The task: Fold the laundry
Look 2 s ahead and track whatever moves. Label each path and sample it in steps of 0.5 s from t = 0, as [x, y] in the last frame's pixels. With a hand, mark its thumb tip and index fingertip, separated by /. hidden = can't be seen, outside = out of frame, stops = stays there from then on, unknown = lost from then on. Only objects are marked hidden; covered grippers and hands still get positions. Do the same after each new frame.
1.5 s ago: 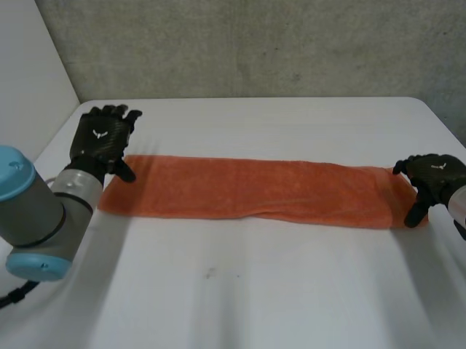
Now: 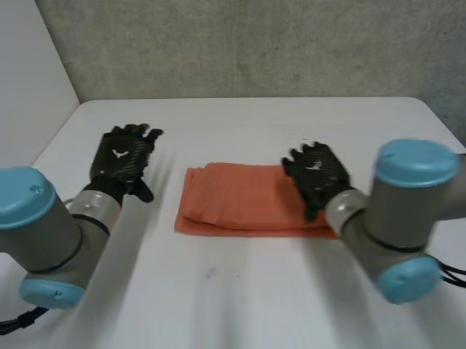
orange towel: [261, 201] [258, 199] [228, 195] [229, 198] [229, 198]
left robot hand: [149, 199]/[160, 132] [167, 202]/[181, 133] [157, 192]/[168, 122] [177, 189]/[187, 120] [187, 220]/[197, 161]
right robot hand: [309, 217]/[285, 162] [328, 218]/[315, 198] [225, 202]/[205, 176] [244, 198]/[228, 154] [260, 212]/[246, 174]

